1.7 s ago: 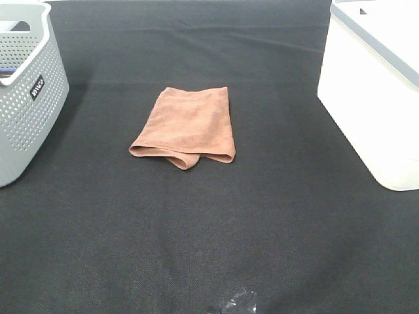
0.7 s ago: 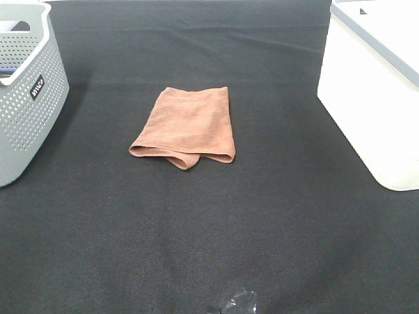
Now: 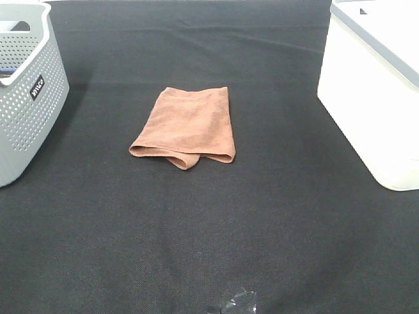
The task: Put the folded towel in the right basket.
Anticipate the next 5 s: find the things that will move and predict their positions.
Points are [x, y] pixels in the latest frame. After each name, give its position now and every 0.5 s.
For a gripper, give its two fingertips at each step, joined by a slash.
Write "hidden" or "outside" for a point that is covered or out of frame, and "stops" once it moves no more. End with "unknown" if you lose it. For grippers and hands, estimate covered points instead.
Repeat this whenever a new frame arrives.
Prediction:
black robot gripper: outside outside outside outside outside outside outside outside [204, 59]/[242, 85] [207, 83]/[243, 106] [208, 95]/[242, 116]

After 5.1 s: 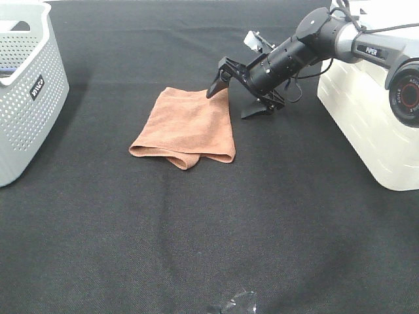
folded orange towel: [189, 127] [188, 127] [187, 121] [196, 99] [234, 29] hidden hidden hidden hidden hidden hidden
black robot gripper: [208, 96]/[242, 117] [190, 88]/[225, 110] [184, 86]/[203, 96] [179, 84]/[185, 85] outside outside outside outside outside outside outside

